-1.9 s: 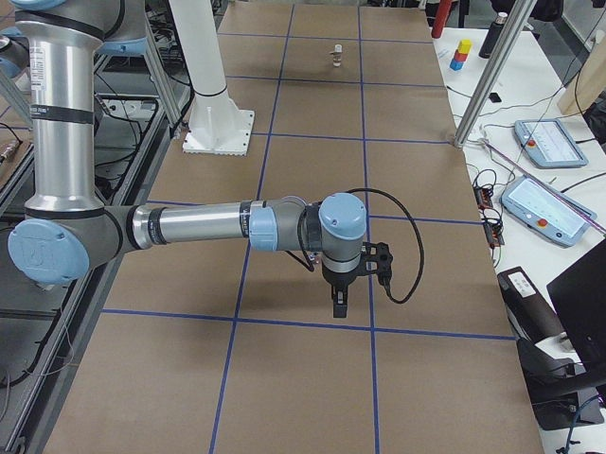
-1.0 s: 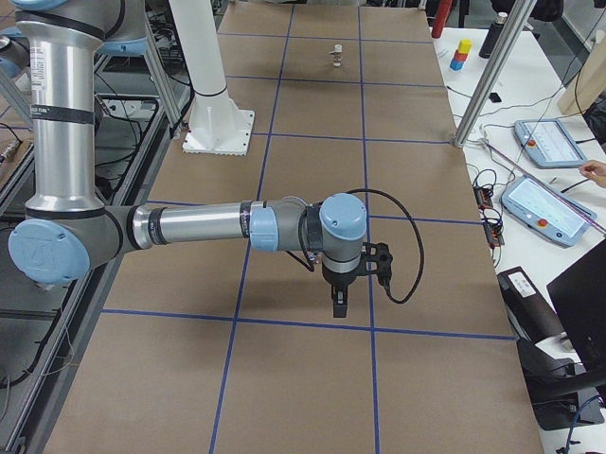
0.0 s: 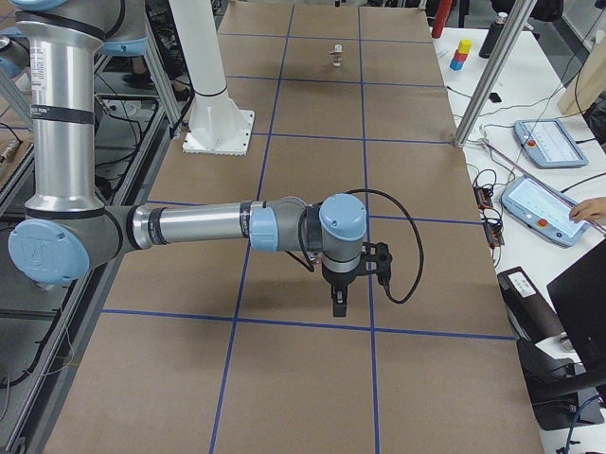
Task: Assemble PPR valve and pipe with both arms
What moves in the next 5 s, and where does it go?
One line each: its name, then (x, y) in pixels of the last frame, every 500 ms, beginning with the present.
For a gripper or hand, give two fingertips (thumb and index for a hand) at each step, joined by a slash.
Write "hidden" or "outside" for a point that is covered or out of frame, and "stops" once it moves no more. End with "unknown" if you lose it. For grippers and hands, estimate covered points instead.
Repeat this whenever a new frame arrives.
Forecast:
white and brass PPR valve: (337, 55) (337, 55) (337, 55) (337, 55) (337, 55) (337, 55) (337, 55) (336, 53) (335, 72) (333, 95) (332, 118)
robot's left gripper: (343, 5)/(337, 10) (342, 25)/(337, 32) (336, 39)/(332, 48) (337, 45)/(333, 54) (338, 48)/(334, 57) (338, 49)/(335, 57) (337, 52)/(335, 57) (337, 51)/(335, 56) (339, 51)/(337, 55) (332, 79)/(331, 84) (330, 112)/(331, 118)

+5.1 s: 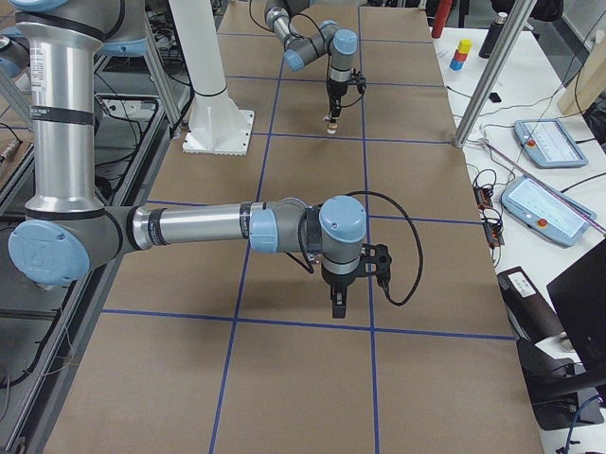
hand on the right: outside outside (583, 225)/(574, 223) outside outside outside (570, 172)/(564, 168) outside outside outside outside
robot's left gripper: (331, 117)/(332, 123) (331, 124)/(332, 131) (331, 124)/(332, 131) (331, 123)/(332, 131) (333, 113)/(335, 125) (328, 77)/(325, 87) (332, 45)/(324, 53) (336, 27)/(327, 33) stops
robot's right gripper: (337, 279)/(338, 312) (337, 279)/(338, 312) (337, 279)/(338, 313) (338, 279)/(339, 312) (337, 279)/(338, 312) (338, 274)/(340, 307) (342, 248)/(345, 277) (338, 233)/(337, 259) (329, 236)/(329, 261) (321, 240)/(320, 264) (316, 244)/(316, 264)

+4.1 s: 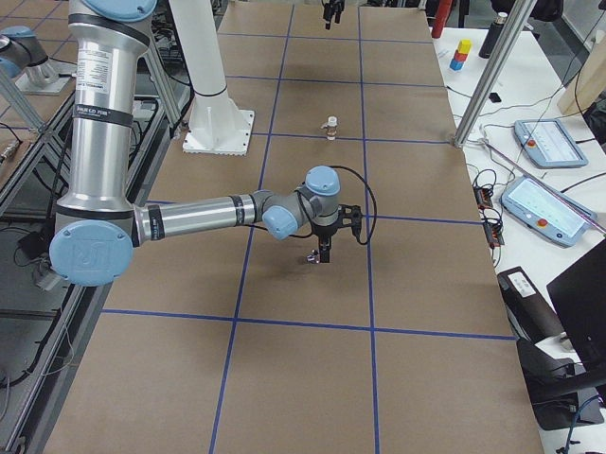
small chrome pipe fitting: (313, 256) (313, 256) (313, 256) (314, 253) (315, 251) (325, 230) (335, 195) (336, 156) (337, 118) (334, 110) (333, 111)
robot's left gripper: (336, 25)/(327, 31) (336, 26)/(327, 31) (336, 26)/(327, 32) (336, 26)/(327, 32) (336, 26)/(327, 32) (337, 24)/(328, 30) (347, 11)/(337, 18) stops
robot's right gripper: (326, 237)/(326, 261) (319, 241)/(318, 264) (316, 245)/(315, 264) (315, 248)/(314, 265) (316, 251)/(316, 258) (326, 229)/(325, 237) (343, 182)/(341, 188) (342, 133)/(339, 138) (343, 114)/(339, 118) (338, 106)/(334, 109) (335, 110)/(331, 113)

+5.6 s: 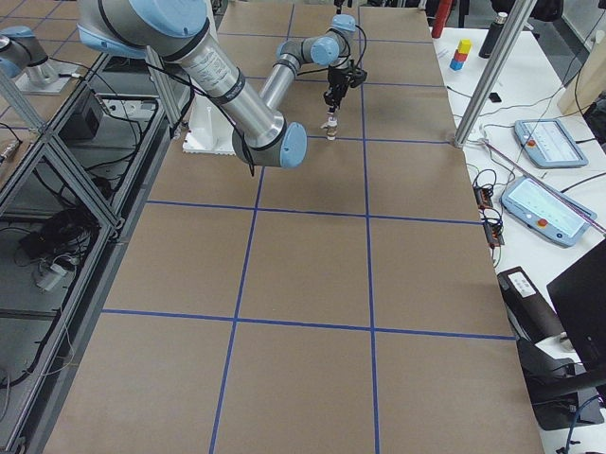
robot's left gripper: (348, 9)/(338, 16) (348, 9)/(338, 16) (348, 9)/(338, 16) (348, 9)/(338, 16) (348, 9)/(338, 16) (348, 9)/(338, 16) (348, 8)/(338, 15) outside/(343, 1) outside outside outside
robot's right gripper: (336, 111)/(332, 114) (336, 111)/(332, 114) (335, 112)/(331, 115) (334, 114)/(330, 117) (334, 115)/(330, 118) (339, 111)/(329, 121) (346, 104)/(336, 116) (364, 114)/(356, 129) (377, 143)/(372, 162) (378, 189)/(380, 211) (361, 246)/(367, 275)

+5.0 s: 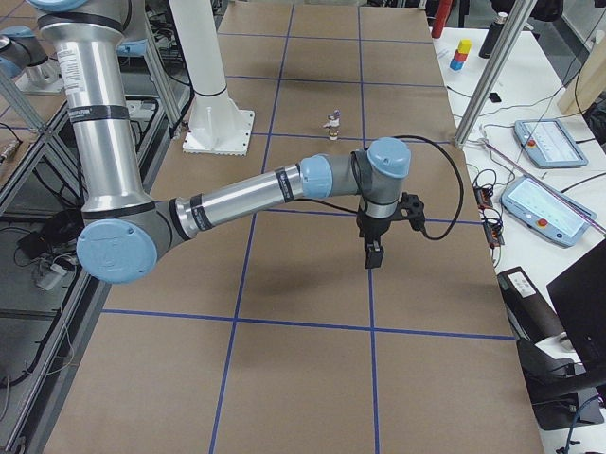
robot's right gripper: (362, 241)/(369, 269) (340, 296)/(347, 331) (327, 312)/(332, 348) (332, 304)/(335, 340) (329, 298)/(331, 334) (330, 297)/(331, 333) (331, 297)/(331, 333) (332, 295)/(333, 331) (339, 291)/(341, 327) (342, 289)/(345, 324) (342, 288)/(346, 324)

